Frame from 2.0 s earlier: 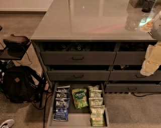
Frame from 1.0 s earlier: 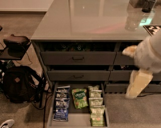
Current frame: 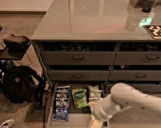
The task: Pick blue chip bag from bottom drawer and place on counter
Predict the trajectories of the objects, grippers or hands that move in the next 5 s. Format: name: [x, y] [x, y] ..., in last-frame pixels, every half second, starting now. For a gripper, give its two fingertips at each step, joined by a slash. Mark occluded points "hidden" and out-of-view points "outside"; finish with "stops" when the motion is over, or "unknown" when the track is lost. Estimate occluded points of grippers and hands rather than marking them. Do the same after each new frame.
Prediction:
robot gripper with yellow fingers: [91, 127]/[88, 104] [82, 127]/[85, 108] [79, 127]/[84, 103] [78, 126]/[82, 102] [74, 122]/[76, 98] [69, 120]/[70, 96] [67, 119]/[70, 95] [68, 115]/[72, 95] [68, 112]/[74, 94] [69, 112]/[75, 95] [68, 111]/[75, 96]

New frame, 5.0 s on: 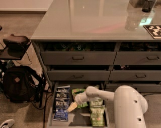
blue Kettle chip bag: [62, 110] [62, 110] [62, 110] [62, 110] [61, 110] [61, 113] [61, 115] [62, 114] stops
blue Kettle chip bag: [62, 102] [62, 102] [62, 102] [62, 102] [62, 102] [60, 105] [61, 106] [61, 106] [61, 106] [61, 105] [61, 104]
robot gripper with yellow fingers: [68, 111]/[75, 96] [67, 111]/[73, 96] [66, 111]/[71, 96] [65, 111]/[69, 97] [63, 110]/[67, 98] [63, 107]/[65, 102] [64, 106]/[65, 104] [65, 106]/[65, 104] [65, 106]/[65, 104] [64, 107]/[65, 103] [63, 109]/[66, 102]

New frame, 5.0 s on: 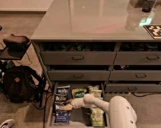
robot gripper with yellow fingers: [63, 109]/[66, 102] [62, 111]/[69, 98] [62, 113]/[71, 97] [62, 114]/[70, 99] [62, 114]/[70, 99] [63, 114]/[71, 100] [63, 114]/[71, 101] [63, 114]/[70, 102] [63, 111]/[68, 104] [64, 109]/[65, 108] [64, 109]/[65, 107]

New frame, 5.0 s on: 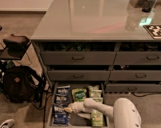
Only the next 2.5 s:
blue Kettle chip bag: [61, 115] [62, 112] [64, 106] [65, 106] [68, 98] [70, 92]
robot gripper with yellow fingers: [64, 109]/[65, 107] [64, 107]/[66, 105] [65, 104]/[67, 101] [67, 103]/[68, 100] [69, 95]/[71, 92] [72, 88]/[73, 86]

